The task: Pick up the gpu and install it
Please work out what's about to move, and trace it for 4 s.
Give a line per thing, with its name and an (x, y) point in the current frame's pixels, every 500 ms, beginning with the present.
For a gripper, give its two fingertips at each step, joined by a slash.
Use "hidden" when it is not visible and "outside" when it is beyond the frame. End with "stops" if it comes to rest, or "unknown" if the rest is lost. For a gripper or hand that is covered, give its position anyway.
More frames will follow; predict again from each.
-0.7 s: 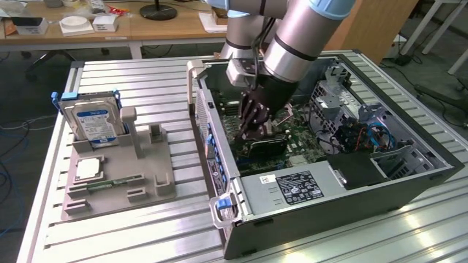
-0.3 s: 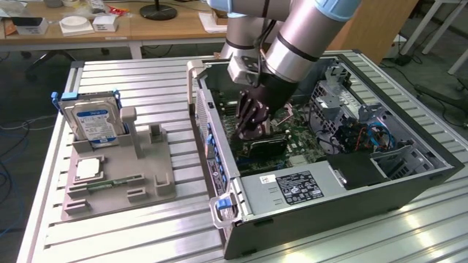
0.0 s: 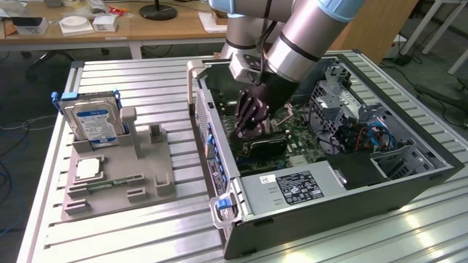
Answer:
gripper: (234, 142)/(234, 142) (230, 140)/(230, 140) (231, 139)/(231, 139) (230, 137)/(230, 137) (227, 136)/(227, 136) (226, 137)/(226, 137) (225, 138)/(226, 138) (230, 137)/(230, 137) (230, 134)/(230, 134)

